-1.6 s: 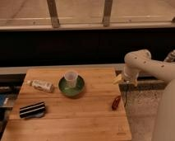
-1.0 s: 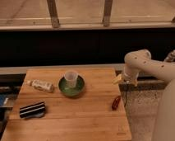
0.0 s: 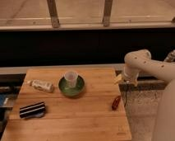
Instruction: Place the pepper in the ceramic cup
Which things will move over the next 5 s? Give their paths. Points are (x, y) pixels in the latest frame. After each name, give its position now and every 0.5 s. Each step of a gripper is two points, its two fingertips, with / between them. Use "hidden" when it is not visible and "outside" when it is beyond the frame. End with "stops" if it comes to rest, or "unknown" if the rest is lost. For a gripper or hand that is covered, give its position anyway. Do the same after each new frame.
red pepper: (116, 103) (116, 103) (116, 103) (116, 103) (116, 103) (116, 103) (116, 103) (116, 103) (116, 103) (116, 96) (111, 80)
robot's right gripper: (115, 84)/(133, 84) (115, 84)/(133, 84) (114, 83)/(132, 83) (109, 88)/(127, 87) (107, 92)/(125, 92) (106, 95)/(123, 96) (108, 98)/(125, 100) (110, 100)/(122, 102) (114, 101)/(116, 101) (116, 92)/(117, 92) (110, 76)/(111, 76)

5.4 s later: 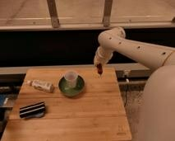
red pepper: (100, 69) (93, 65) (93, 65) (86, 66) (79, 67) (75, 68) (72, 70) (68, 71) (69, 72) (71, 73) (71, 73)
robot's right gripper: (97, 64)/(99, 64) (90, 61)/(92, 61) (90, 61)/(92, 61) (82, 62)/(83, 62) (75, 64)/(76, 63) (71, 65)/(72, 64) (70, 67)/(70, 67) (65, 68)/(66, 68) (66, 69)/(67, 68) (68, 69)/(69, 69) (68, 70)/(69, 70)

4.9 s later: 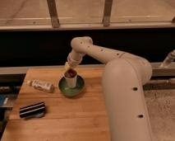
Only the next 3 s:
robot's right gripper: (68, 70)/(69, 70) (68, 70)/(69, 70) (68, 70)/(69, 70) (68, 69)/(69, 68) (67, 68)/(68, 68) (63, 69)/(70, 66) (61, 70)/(73, 65)

